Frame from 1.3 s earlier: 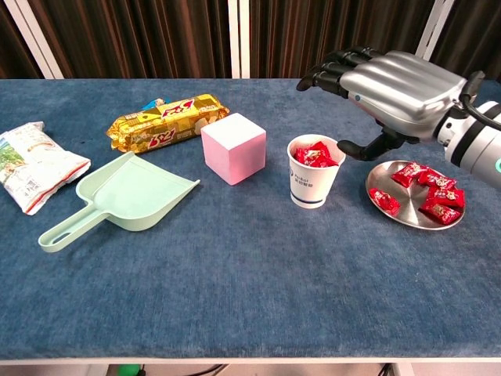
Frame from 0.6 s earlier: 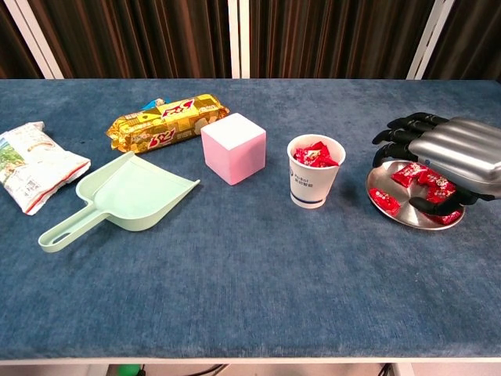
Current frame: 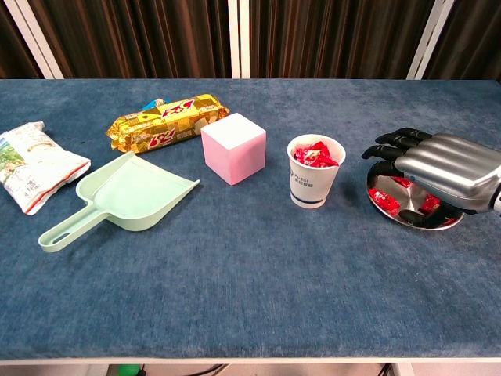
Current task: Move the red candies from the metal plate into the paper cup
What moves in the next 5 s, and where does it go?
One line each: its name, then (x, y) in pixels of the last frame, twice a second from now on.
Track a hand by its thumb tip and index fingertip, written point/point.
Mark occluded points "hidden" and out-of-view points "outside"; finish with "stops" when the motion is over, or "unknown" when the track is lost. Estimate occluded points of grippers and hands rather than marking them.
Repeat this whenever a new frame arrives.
red wrapped candy: (384, 201) (391, 201) (394, 191) (353, 150) (314, 136) (304, 148) (301, 152) stops
right robot hand: (401, 213)/(370, 186) (402, 211)/(379, 189) (403, 201)/(386, 180) (361, 161)/(347, 139) (321, 146)/(308, 125) (325, 144)/(300, 111) (395, 146)/(371, 118) (448, 174)/(431, 157) (454, 196)/(439, 180) (451, 202)/(446, 190) (449, 192)/(450, 182)

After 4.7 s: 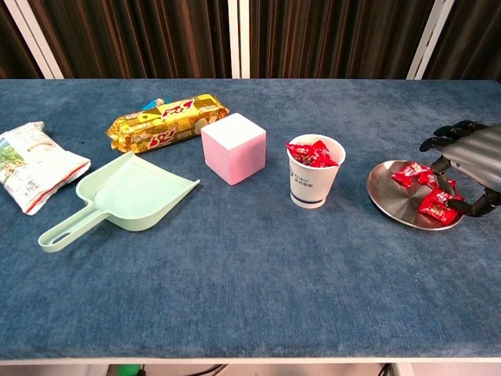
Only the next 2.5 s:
red wrapped candy: (446, 200) (445, 184) (363, 136) (320, 138) (318, 145) (318, 144)
right robot hand: (450, 203)/(451, 193) (449, 185)/(449, 175) (368, 139)/(370, 129) (324, 142)/(327, 133) (326, 145)/(320, 128) (339, 136)/(300, 84)

